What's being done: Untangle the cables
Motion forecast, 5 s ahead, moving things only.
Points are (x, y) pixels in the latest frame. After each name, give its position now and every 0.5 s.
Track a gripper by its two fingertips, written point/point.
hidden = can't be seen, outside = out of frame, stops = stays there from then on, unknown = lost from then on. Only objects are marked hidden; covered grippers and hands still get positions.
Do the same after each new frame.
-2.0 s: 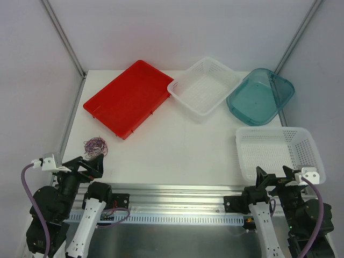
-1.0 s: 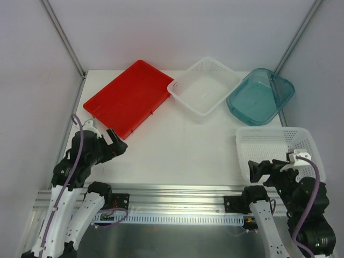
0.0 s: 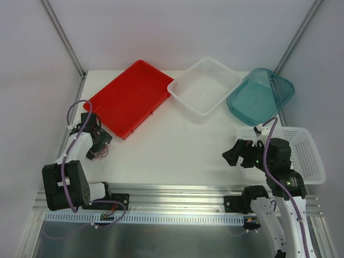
tangled cable bundle: (97, 148) (99, 149) (97, 148) (97, 148) (100, 149) (131, 158) (161, 158) (170, 155) stops
thin pink cable: (97, 148) hidden (97, 148) (97, 148) (100, 149) (131, 158) (161, 158) (170, 155) stops
thin dark purple cable: (97, 148) hidden (97, 148) (97, 148) (100, 149) (131, 158) (161, 158) (170, 155) stops
robot's left gripper: (95, 156)/(107, 143) (111, 156)/(112, 155) (121, 159)/(131, 153) (92, 142)/(105, 129) (100, 148)/(100, 148) (132, 155)/(133, 155) (167, 155)/(170, 155) (160, 154)/(174, 155) (152, 162)/(163, 157) (157, 158)/(164, 153) (162, 154)/(162, 154)
robot's right gripper: (223, 154)/(239, 153) (219, 154)/(233, 154) (208, 161)/(222, 159) (203, 163)/(217, 159) (198, 163)/(212, 159) (191, 167)/(205, 161) (190, 164)/(206, 160) (193, 160)/(209, 157) (189, 164)/(206, 159) (189, 165)/(205, 159) (183, 156)/(199, 151)

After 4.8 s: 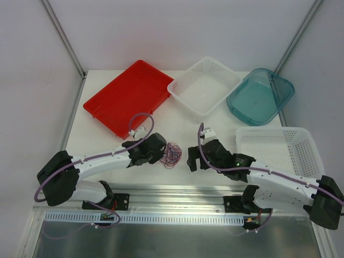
tangled cable bundle: (171, 155) (170, 155) (186, 151) (203, 146) (215, 140) (208, 145) (197, 154) (196, 154) (196, 153) (195, 152) (193, 153)
thin pink cable: (171, 155) (170, 155) (166, 147) (161, 142) (159, 142) (159, 150) (157, 159) (155, 160) stops
thin dark purple cable: (171, 155) (170, 155) (186, 151) (203, 146) (215, 140) (208, 145) (197, 154) (196, 154) (196, 153) (195, 152) (193, 153)
robot's left gripper: (162, 155)/(162, 155) (161, 154)/(162, 153) (154, 146)/(155, 146) (120, 131)/(121, 131) (101, 140)/(102, 140) (116, 145)/(116, 145) (127, 150)/(145, 150) (138, 150)/(155, 150) (140, 151)/(157, 152) (146, 149)/(162, 152) (160, 146)/(174, 152)
robot's right gripper: (188, 162)/(204, 156) (167, 151)/(182, 146) (190, 153)/(191, 152) (214, 142)/(215, 142) (228, 141)/(228, 141) (215, 141)/(215, 141) (204, 152)/(212, 151) (190, 148)/(202, 145) (187, 154)/(194, 152) (192, 152)/(192, 152) (190, 152)/(190, 152)

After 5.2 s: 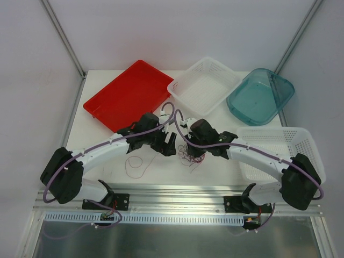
tangled cable bundle: (192, 154) (191, 153) (200, 150) (216, 148) (222, 150) (215, 153) (215, 154) (215, 154) (215, 154) (214, 154) (206, 154)
thin pink cable: (152, 161) (152, 161) (156, 160) (153, 154) (130, 147) (137, 140) (139, 109) (136, 81) (131, 95) (131, 103) (131, 103)
thin dark purple cable: (192, 154) (191, 153) (200, 150) (216, 148) (222, 150) (215, 153) (215, 154) (215, 154) (215, 154) (214, 154) (206, 154)
robot's left gripper: (164, 145)/(176, 152) (171, 152)/(173, 154) (169, 148)/(169, 148) (142, 143)/(142, 143) (116, 124)/(116, 124) (128, 123)/(128, 123) (131, 78)/(131, 78) (114, 41)/(114, 41) (124, 79)/(125, 79) (121, 99)/(137, 97) (124, 130)/(140, 128)
robot's right gripper: (189, 152)/(189, 152) (189, 152)/(189, 152) (204, 145)/(204, 145) (223, 142)/(223, 142) (225, 143)/(225, 143) (206, 150)/(214, 150) (196, 154)/(212, 152) (196, 153)/(212, 150) (196, 153)/(213, 151) (206, 151)/(225, 150) (196, 159)/(212, 157)

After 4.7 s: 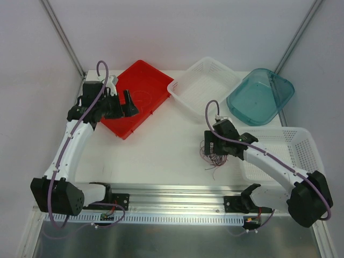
tangled cable bundle: (214, 154) (198, 154) (190, 152) (190, 151) (190, 152) (190, 152) (187, 150) (183, 147) (181, 146) (183, 147) (185, 148)
thin dark purple cable: (214, 154) (198, 154) (190, 152) (190, 151) (190, 152) (191, 151) (198, 144) (207, 132) (213, 124) (209, 118) (199, 121)
robot's left gripper: (122, 113)/(139, 111) (127, 132)/(142, 131) (149, 141)/(163, 143) (173, 142)/(188, 146) (176, 146)/(190, 149) (175, 150)/(188, 153) (170, 148)/(182, 150) (152, 147)/(165, 148) (140, 150)/(153, 150) (135, 147)/(153, 147) (153, 137)/(168, 142)
robot's right gripper: (206, 151)/(224, 151) (179, 156)/(194, 153) (190, 142)/(206, 142) (209, 150)/(218, 152) (201, 152)/(206, 152) (204, 151)/(204, 151) (217, 137)/(217, 137) (237, 122)/(237, 122) (248, 104)/(248, 104) (236, 88)/(236, 88) (210, 95)/(210, 95)

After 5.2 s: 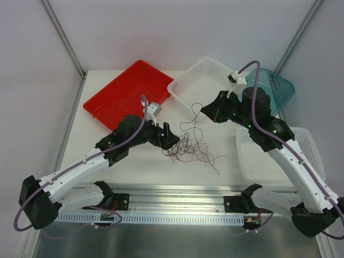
tangled cable bundle: (187, 149) (187, 149) (186, 149) (182, 148) (180, 148) (180, 149) (181, 150) (184, 152) stops
thin dark purple cable: (194, 132) (194, 132) (193, 130) (190, 124) (184, 115) (177, 105) (163, 91) (144, 74) (167, 68) (197, 67) (200, 91)
robot's left gripper: (165, 131)/(179, 138) (189, 132)/(202, 141) (198, 134)/(199, 135) (190, 126)/(190, 126) (185, 125)/(186, 126) (178, 113)/(179, 113) (149, 73)/(150, 73) (125, 60)/(126, 60) (159, 65)/(159, 65) (189, 62)/(190, 62) (189, 74)/(202, 77)
robot's right gripper: (202, 109)/(202, 109) (200, 110)/(200, 110) (202, 110)/(202, 110) (203, 129)/(211, 128) (193, 139)/(201, 140) (189, 152)/(190, 152) (195, 159)/(195, 159) (204, 160)/(204, 160) (205, 140)/(222, 141) (214, 145)/(232, 144) (215, 148)/(233, 147)

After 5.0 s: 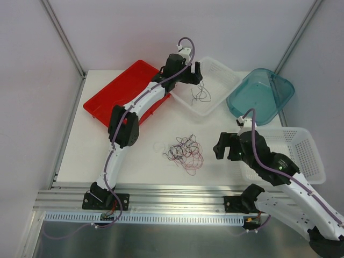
thin dark purple cable: (200, 92) (200, 94) (198, 98) (195, 102) (195, 105) (196, 104) (197, 95) (201, 98) (196, 98) stops
robot's left gripper: (188, 75)/(202, 78) (187, 66)/(203, 69) (178, 93)/(193, 98) (174, 85)/(190, 90) (173, 87)/(189, 93) (172, 87)/(188, 92) (165, 90)/(180, 101) (158, 107)/(175, 114) (154, 143)/(171, 148) (147, 160)/(164, 160) (146, 163)/(162, 163)
robot's right gripper: (215, 148)/(233, 147) (215, 150)/(234, 149) (210, 137)/(229, 134) (193, 105)/(204, 102) (185, 100)/(192, 97) (186, 99)/(186, 99) (195, 85)/(195, 85) (200, 80)/(206, 80) (197, 99)/(209, 98) (182, 141)/(191, 137) (177, 143)/(184, 140)

